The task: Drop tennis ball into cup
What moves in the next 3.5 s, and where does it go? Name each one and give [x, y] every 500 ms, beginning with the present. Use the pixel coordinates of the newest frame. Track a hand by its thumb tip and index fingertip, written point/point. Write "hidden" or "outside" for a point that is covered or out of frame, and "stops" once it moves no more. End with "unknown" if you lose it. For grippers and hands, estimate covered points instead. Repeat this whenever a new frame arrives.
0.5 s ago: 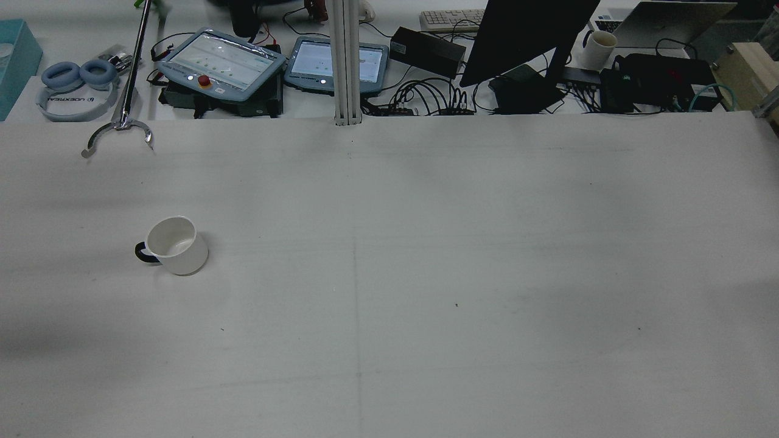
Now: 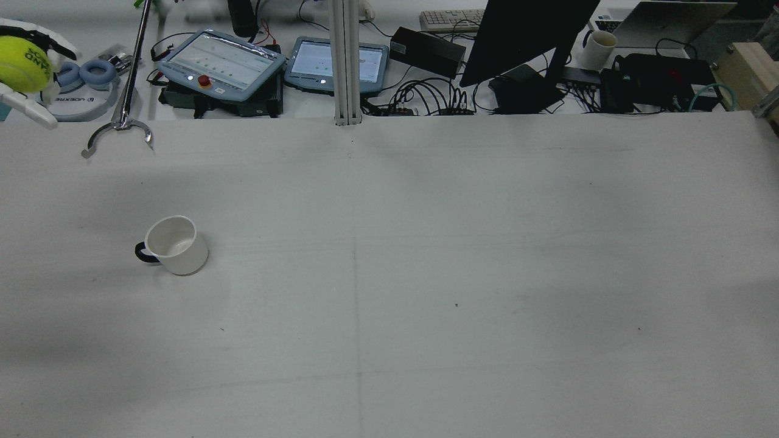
yellow tennis ball: [21, 64] [85, 116] [146, 166] [155, 193] [164, 220] [172, 243] stops
five-fingered robot hand: [54, 123]/[75, 57] [112, 162]/[139, 105] [165, 198]/[197, 148] [163, 200]/[192, 142] [161, 202]/[187, 136] [156, 198]/[179, 126] [113, 150]/[124, 78] [30, 69]/[12, 0]

